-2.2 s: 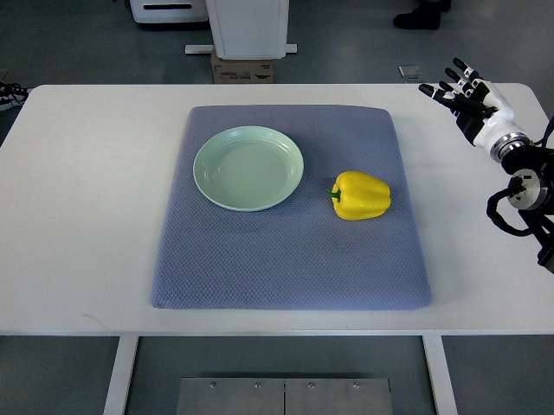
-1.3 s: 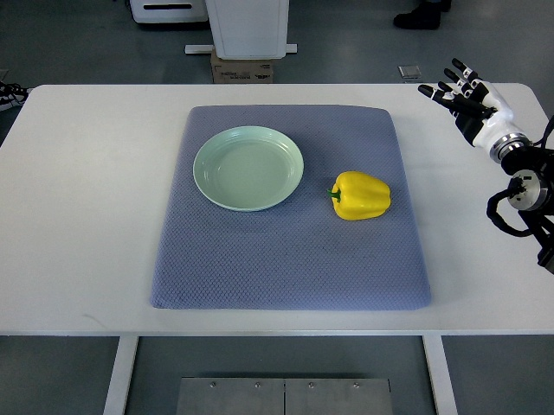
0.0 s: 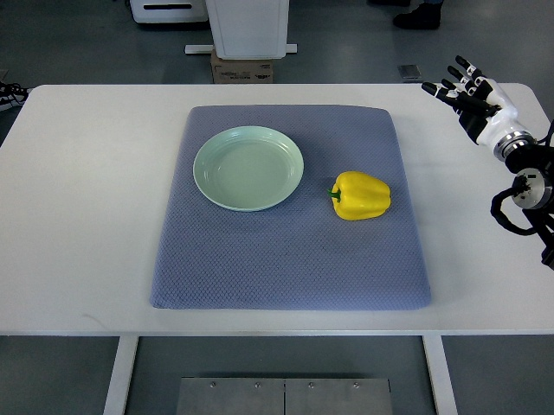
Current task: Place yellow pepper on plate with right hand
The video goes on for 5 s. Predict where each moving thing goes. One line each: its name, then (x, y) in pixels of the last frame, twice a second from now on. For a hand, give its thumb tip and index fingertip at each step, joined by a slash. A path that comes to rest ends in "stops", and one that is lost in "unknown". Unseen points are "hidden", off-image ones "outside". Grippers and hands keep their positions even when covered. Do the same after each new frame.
right robot hand: (422, 86)/(456, 56) (422, 86)/(454, 51) (421, 86)/(451, 46) (391, 100)/(406, 38) (360, 148)/(345, 75) (354, 176)/(329, 108) (352, 198)/(323, 137) (354, 211)/(323, 155) (357, 218)/(325, 166) (356, 218)/(327, 169) (355, 213)/(331, 169)

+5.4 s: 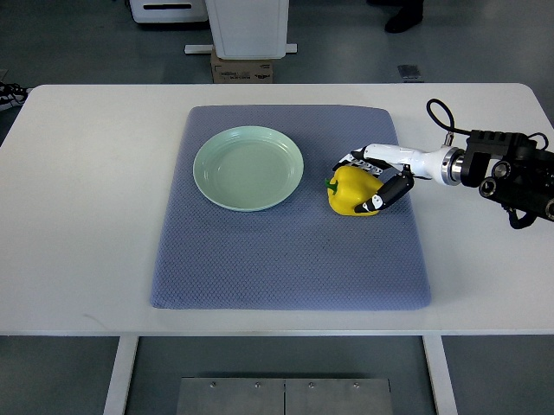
yellow bell pepper: (356, 191) (335, 156) (285, 148) (250, 156) (268, 160) (270, 169) (266, 167) (262, 164) (265, 169) (268, 174) (269, 177)
right robot hand: (355, 210)/(333, 169) (336, 174)/(316, 130) (285, 166)/(265, 122) (248, 174)/(230, 130) (263, 177)/(251, 134) (264, 185)/(253, 143) (260, 182)/(249, 140) (257, 180)/(245, 138) (269, 161)/(262, 111) (281, 138)/(284, 79) (287, 124)/(296, 61)

